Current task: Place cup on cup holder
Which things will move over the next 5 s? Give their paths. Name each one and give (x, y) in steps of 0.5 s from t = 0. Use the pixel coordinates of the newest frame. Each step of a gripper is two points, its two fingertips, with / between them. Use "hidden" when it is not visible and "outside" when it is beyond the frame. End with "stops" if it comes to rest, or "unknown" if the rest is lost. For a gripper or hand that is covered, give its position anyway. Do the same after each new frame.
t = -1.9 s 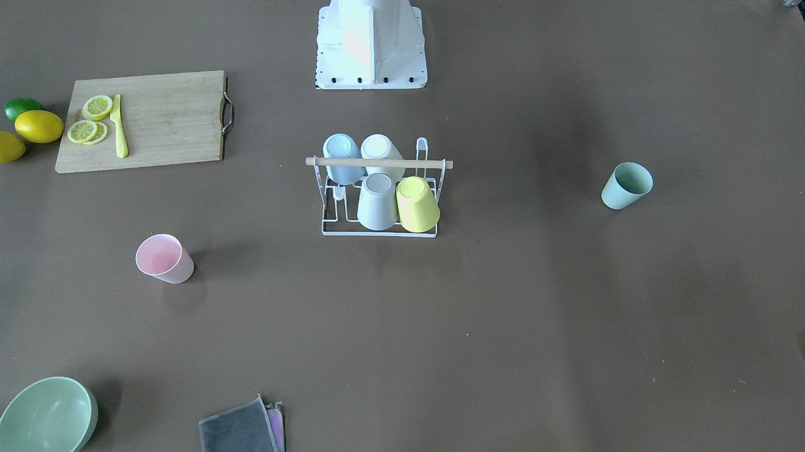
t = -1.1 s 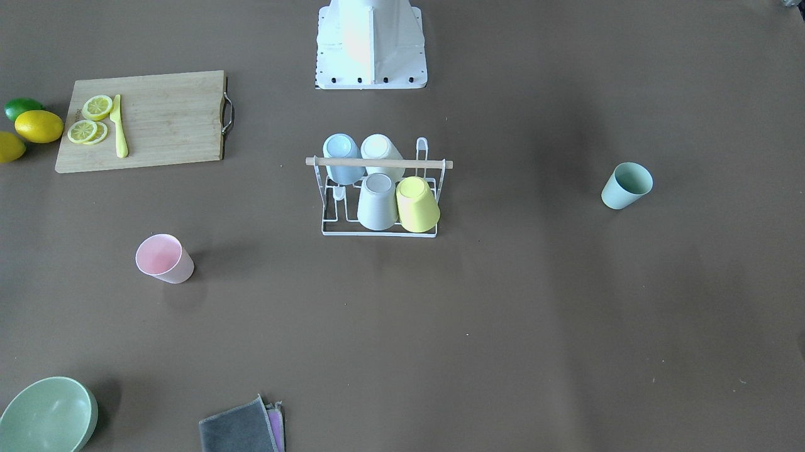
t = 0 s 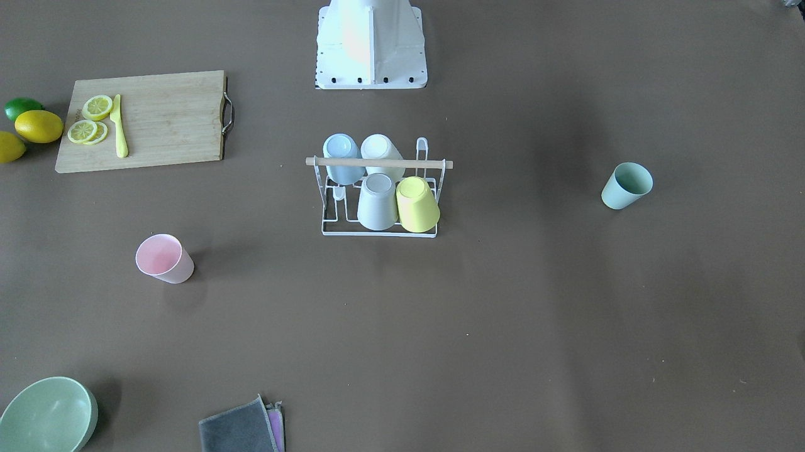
robot's left gripper: outside outside outside outside outside outside outside outside/(753, 199) (731, 228)/(679, 215) (699, 238)/(649, 228) (687, 227)/(641, 222)
robot's right gripper: outside outside (37, 216)/outside (90, 218)/(33, 251) (123, 229)/(72, 268) (166, 237)/(125, 277) (189, 244)/(155, 286) (199, 241)/(173, 283) (197, 239)/(176, 281) (183, 241)/(166, 284) (170, 242)/(154, 285)

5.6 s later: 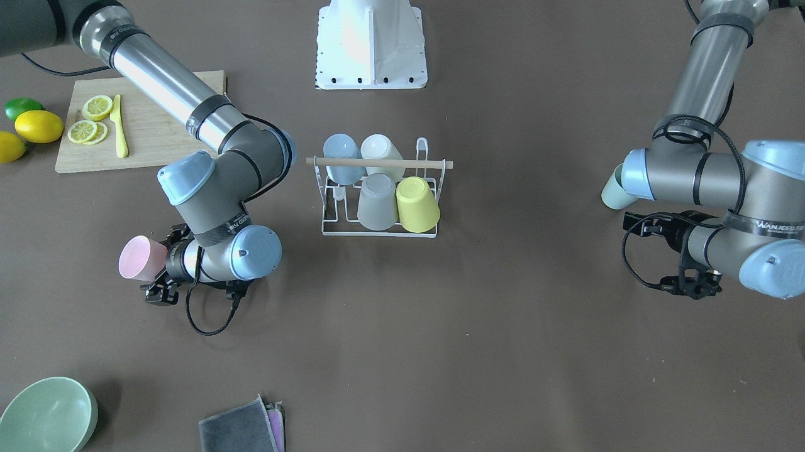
pink cup: (147, 260) (100, 251) (57, 243) (85, 235) (113, 227) (141, 219) (163, 205) (210, 188) (270, 169) (321, 155) (334, 165)
robot's left gripper: (669, 218)/(626, 216) (648, 210)/(608, 212) (636, 203)/(596, 204) (638, 199)/(598, 200) (640, 198)/(601, 199) (640, 199)/(600, 201) (639, 198)/(600, 199) (639, 196)/(599, 198) (639, 195)/(599, 197) (640, 194)/(600, 196) (636, 192)/(604, 193)
robot's right gripper: (160, 247)/(146, 288) (136, 254)/(124, 288) (77, 233)/(59, 270) (96, 211)/(73, 248) (144, 194)/(122, 232) (173, 213)/(154, 252) (195, 205)/(171, 245) (258, 178)/(231, 219) (331, 146)/(307, 187) (354, 149)/(331, 188) (361, 166)/(341, 202)

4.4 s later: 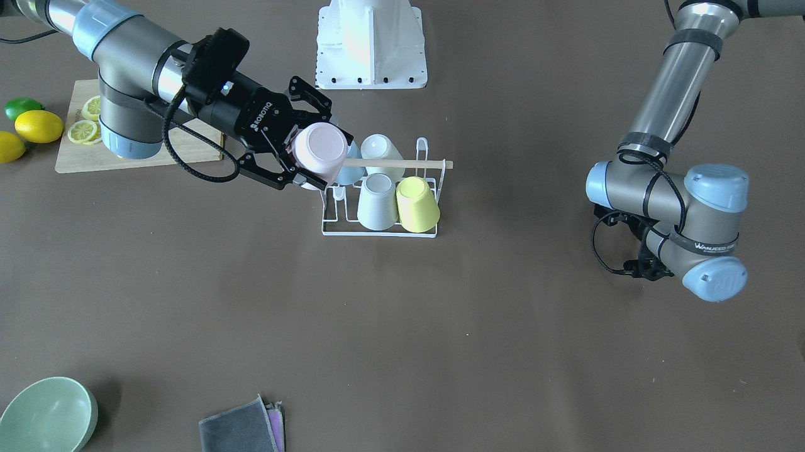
pink cup: (318, 153) (331, 163) (344, 173) (357, 183) (351, 184) (345, 184) (342, 189) (339, 195) stops
mint green cup: hidden hidden hidden hidden hidden (758, 153) (736, 183) (707, 221) (674, 227) (639, 209) (587, 182)
robot's left gripper: (639, 194)/(600, 196) (639, 193)/(602, 195) (642, 185)/(613, 186) (680, 172)/(648, 168) (740, 163)/(701, 151) (773, 171)/(729, 157) (774, 194)/(726, 185) (732, 251)/(685, 244) (667, 257)/(622, 241) (649, 239)/(603, 216) (623, 216)/(578, 187)
robot's right gripper: (352, 145)/(329, 185) (358, 163)/(338, 199) (379, 181)/(363, 214) (382, 180)/(368, 212) (373, 180)/(360, 211) (369, 178)/(356, 209) (369, 177)/(357, 207) (367, 170)/(351, 209) (366, 169)/(348, 210) (357, 171)/(339, 215) (313, 180)/(289, 229)

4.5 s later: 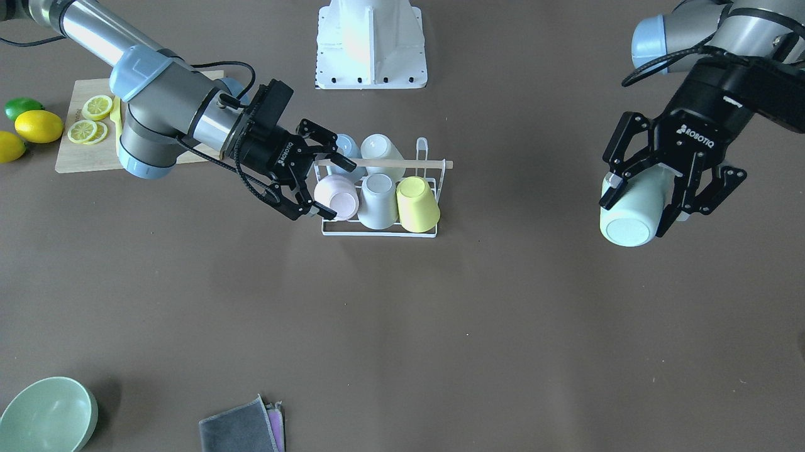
mint green cup: (636, 207) (583, 179) (529, 151) (477, 123) (442, 105) (427, 104) (422, 107) (424, 116) (422, 123) (422, 128) (423, 132)
robot's left gripper: (648, 237)/(603, 213) (617, 214)/(573, 185) (550, 180)/(510, 152) (484, 133)/(449, 111) (445, 111)/(414, 90) (430, 112)/(400, 91) (431, 118)/(401, 98) (436, 126)/(404, 107) (431, 132)/(400, 114) (432, 137)/(400, 119) (432, 143)/(400, 125)
robot's right gripper: (355, 172)/(337, 216) (307, 181)/(282, 231) (201, 189)/(157, 231) (16, 190)/outside outside outside stops

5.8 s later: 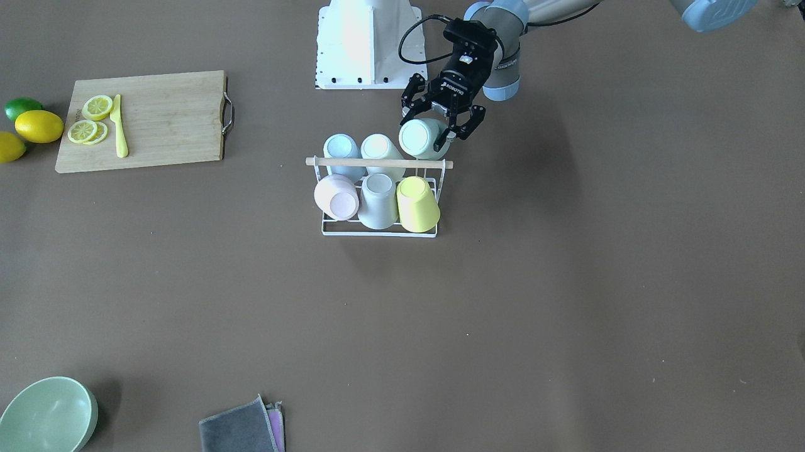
mint green cup: (424, 139) (423, 145) (422, 150) stops
robot's left gripper: (432, 149)/(401, 132) (443, 150)/(400, 126) (448, 127)/(399, 101) (462, 158)/(407, 133) (498, 244)/(446, 214) (557, 290)/(507, 265) (633, 283)/(581, 270) (741, 262)/(692, 264) outside outside outside

